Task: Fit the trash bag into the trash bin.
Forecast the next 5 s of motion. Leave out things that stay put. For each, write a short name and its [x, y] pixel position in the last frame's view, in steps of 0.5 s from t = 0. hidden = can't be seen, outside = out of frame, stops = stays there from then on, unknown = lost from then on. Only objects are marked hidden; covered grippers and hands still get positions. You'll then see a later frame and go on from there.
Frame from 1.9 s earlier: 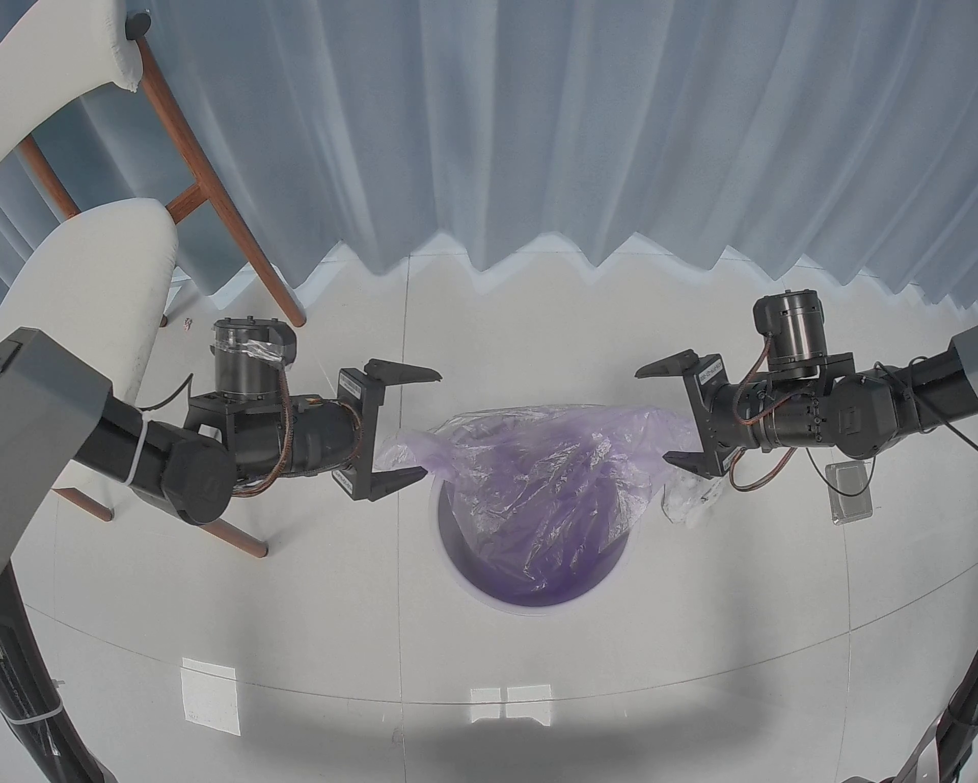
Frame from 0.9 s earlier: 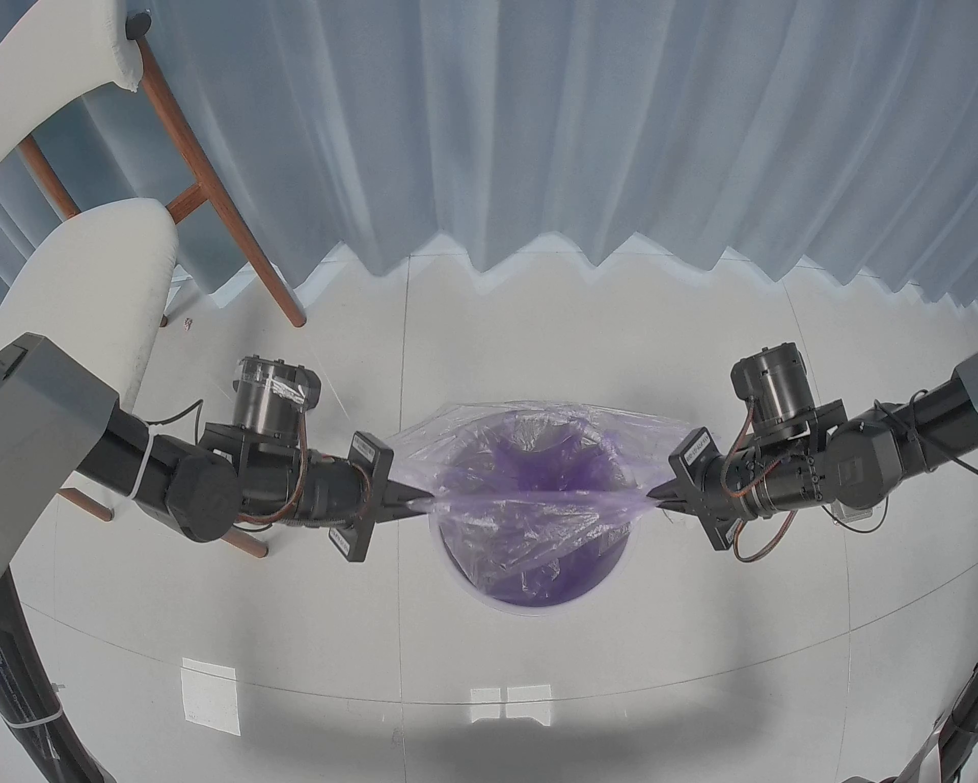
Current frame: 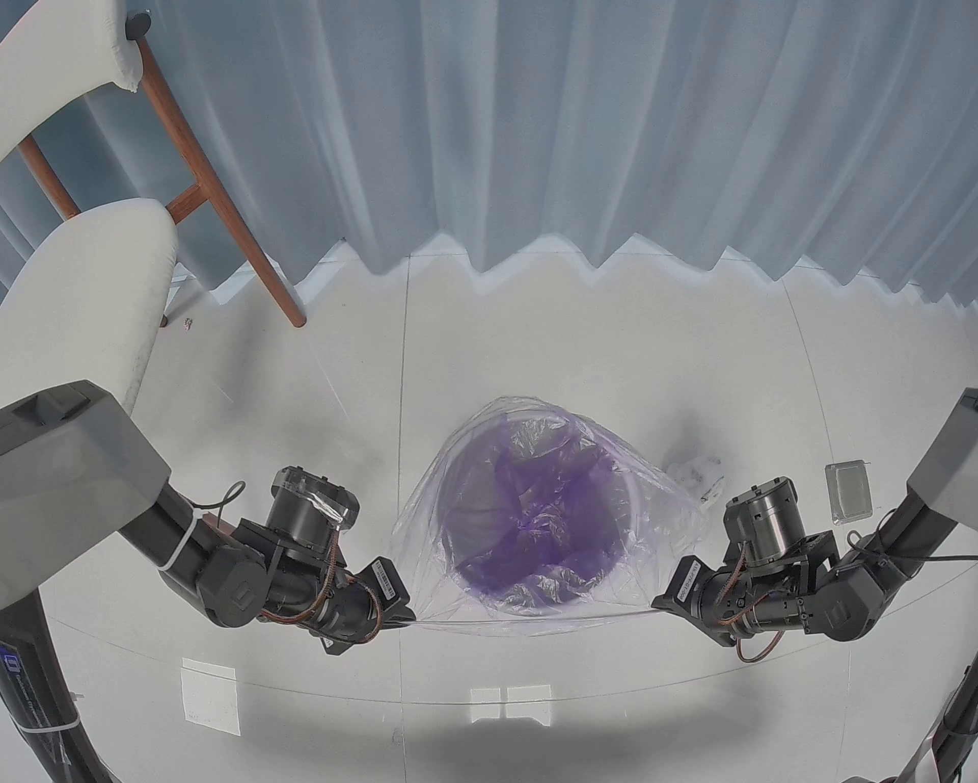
purple translucent trash bag: [541, 523] [538, 513] [534, 502] [534, 503] [533, 503] [532, 503] [531, 503] stops
robot's left gripper: [394, 615] [396, 600] [395, 598] [378, 569] [358, 515] [353, 504] [346, 503] [336, 509] [404, 488] [403, 467] [369, 442]
robot's right gripper: [677, 605] [663, 585] [665, 577] [695, 561] [699, 496] [686, 450] [676, 420] [659, 450] stops

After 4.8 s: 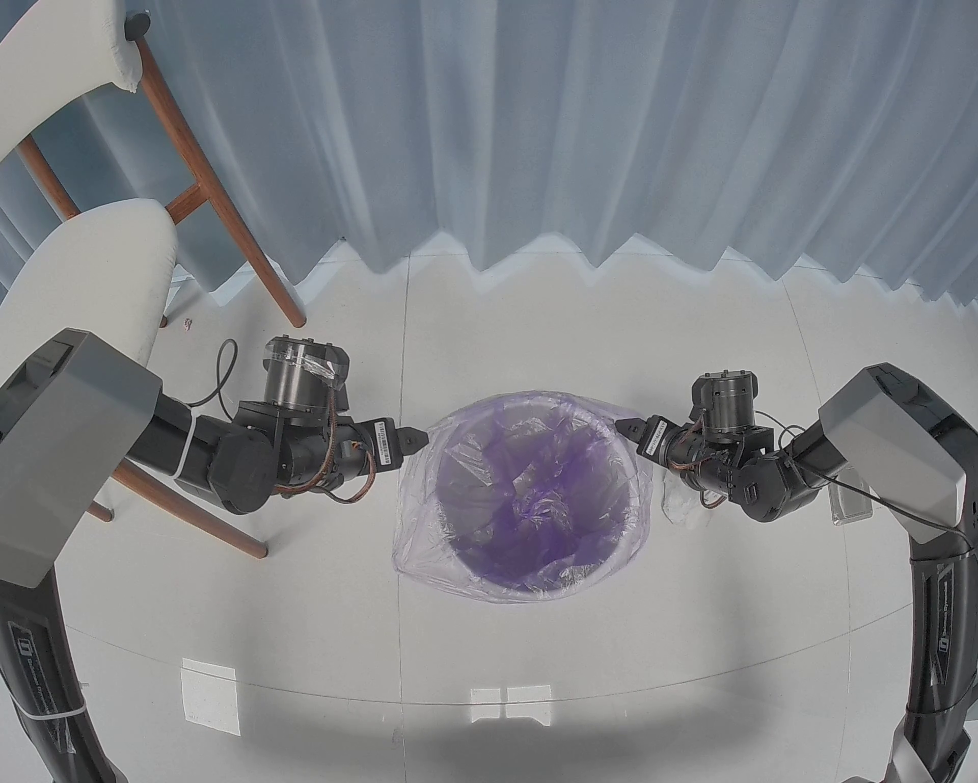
robot's left gripper: [378, 447] [362, 454] [378, 473] [379, 486] [351, 526] [358, 586] [375, 585] [389, 579] [376, 598] [379, 597] [351, 569]
robot's right gripper: [654, 445] [654, 445] [649, 453] [650, 460] [696, 485] [709, 529] [674, 564] [661, 557] [669, 544] [679, 542] [704, 558]

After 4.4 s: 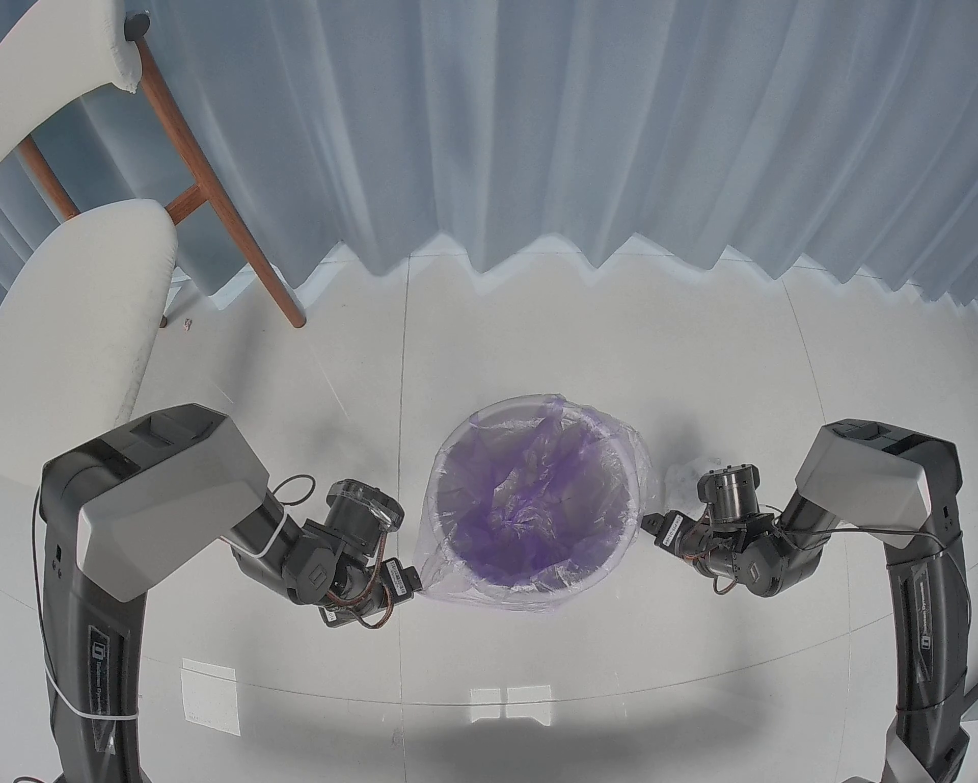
purple translucent trash bag: [533, 505] [533, 505] [533, 505] [532, 505] [531, 504] [530, 503] [530, 503] [530, 503] [530, 503] [537, 503] [557, 477]
round trash bin: [533, 499] [533, 499] [533, 499] [533, 499] [533, 499] [533, 499] [533, 499] [533, 499] [533, 499] [542, 499] [566, 474]
robot's left gripper: [381, 598] [358, 568] [291, 569] [220, 543] [155, 511] [128, 516] [134, 515] [211, 583] [197, 592] [171, 600] [172, 599]
robot's right gripper: [673, 540] [705, 558] [686, 554] [662, 539] [654, 541] [665, 553] [684, 525] [699, 557] [662, 502] [644, 502] [650, 511]

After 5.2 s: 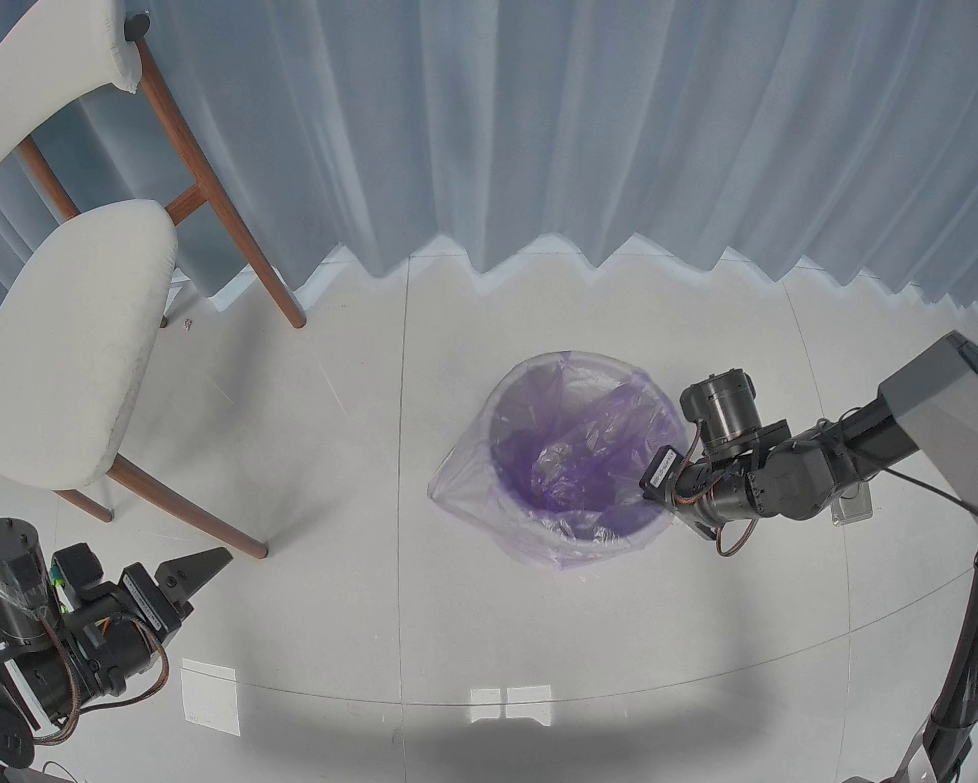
purple translucent trash bag: [569, 460] [555, 430] [547, 425] [540, 425] [538, 417] [542, 416] [548, 460] [527, 528] [536, 602] [526, 621] [523, 622]
round trash bin: [578, 457] [570, 428] [566, 424] [560, 423] [560, 415] [568, 413] [569, 456] [542, 526] [539, 600] [524, 621] [521, 622]
robot's left gripper: [191, 593] [339, 571] [435, 584] [457, 582] [426, 575] [406, 581] [290, 563] [226, 540] [221, 539] [234, 548] [310, 587]
robot's right gripper: [660, 499] [652, 492] [659, 488] [657, 500] [657, 493] [666, 485] [671, 504] [636, 515] [612, 556] [606, 557] [622, 535]

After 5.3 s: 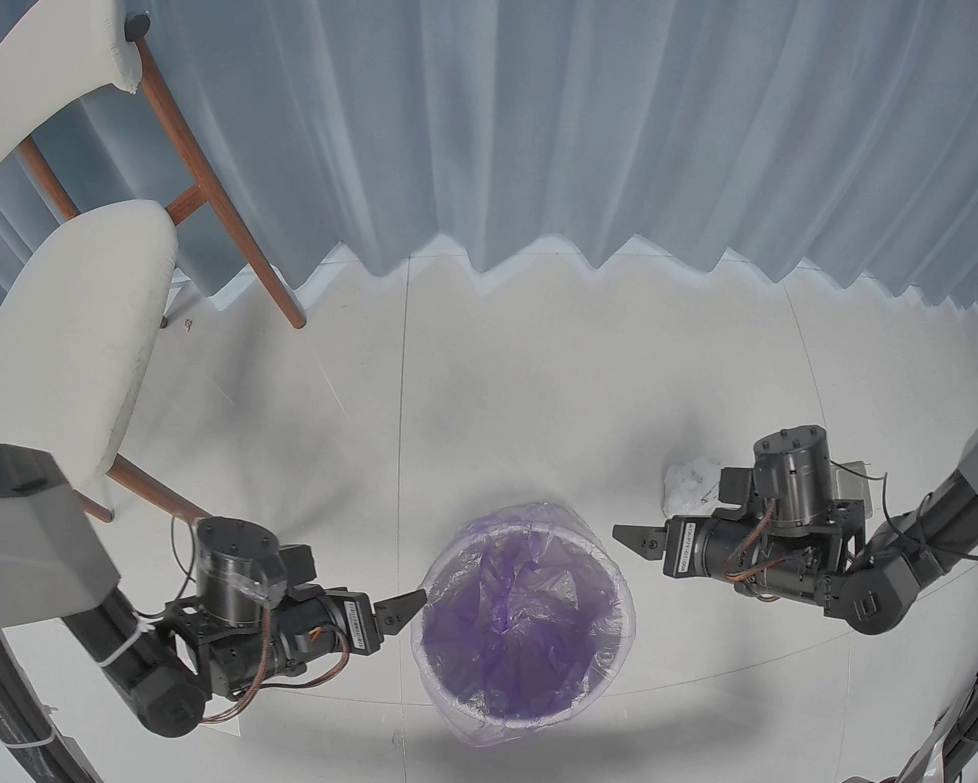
purple translucent trash bag: [523, 622] [524, 622] [509, 615] [473, 612] [446, 601] [432, 586] [420, 572] [415, 563] [411, 562] [405, 549] [405, 520]
round trash bin: [521, 622] [523, 622] [507, 615] [470, 611] [443, 598] [430, 583] [416, 566] [410, 555] [408, 555] [401, 540] [397, 509]
robot's left gripper: [368, 599] [427, 601] [412, 600] [361, 580] [315, 556] [295, 545] [269, 544] [279, 548] [280, 547] [269, 537] [255, 523]
robot's right gripper: [669, 536] [710, 557] [739, 554] [727, 537] [642, 583] [644, 581] [672, 622] [634, 646] [599, 648] [633, 650] [697, 623]

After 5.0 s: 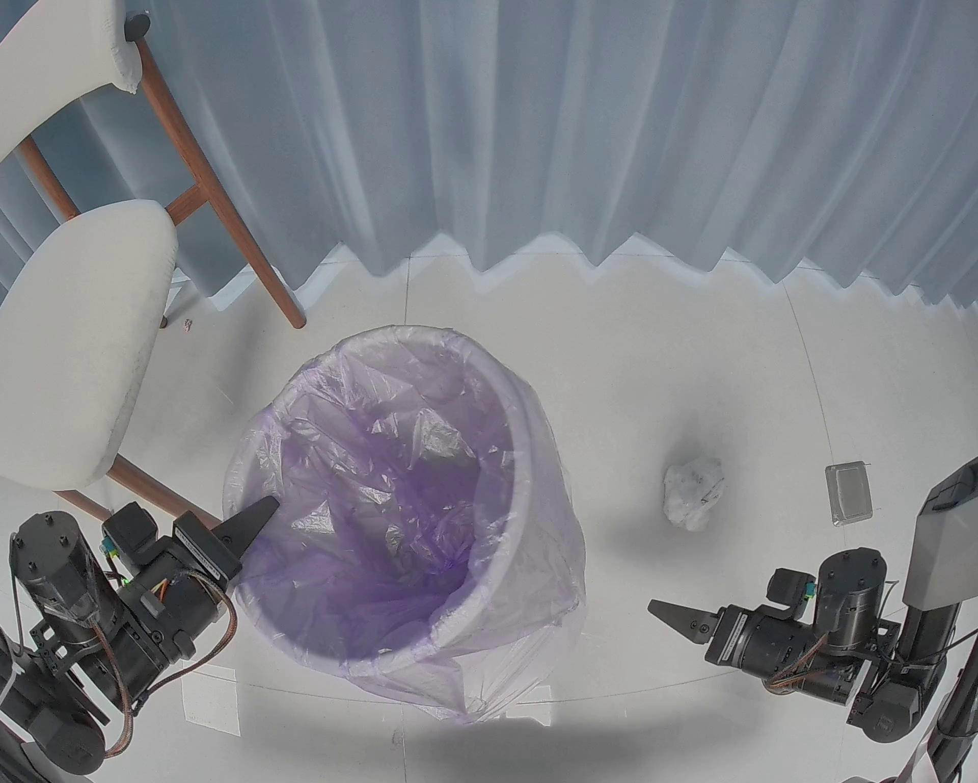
purple translucent trash bag: [405, 520] [419, 512] [433, 504] [448, 495] [477, 503] [501, 500] [514, 502] [510, 507] [504, 509] [498, 512] [486, 521]
round trash bin: [397, 509] [411, 503] [424, 496] [437, 489] [474, 494] [501, 492] [514, 495] [508, 504] [502, 513] [496, 523] [491, 532]
robot's left gripper: [255, 523] [289, 552] [294, 573] [298, 493] [366, 483] [403, 477] [418, 484] [372, 507] [279, 490] [217, 468] [215, 469]
robot's right gripper: [697, 623] [684, 604] [736, 529] [746, 518] [740, 531] [737, 526] [713, 535] [656, 596] [591, 581] [568, 581] [595, 557]

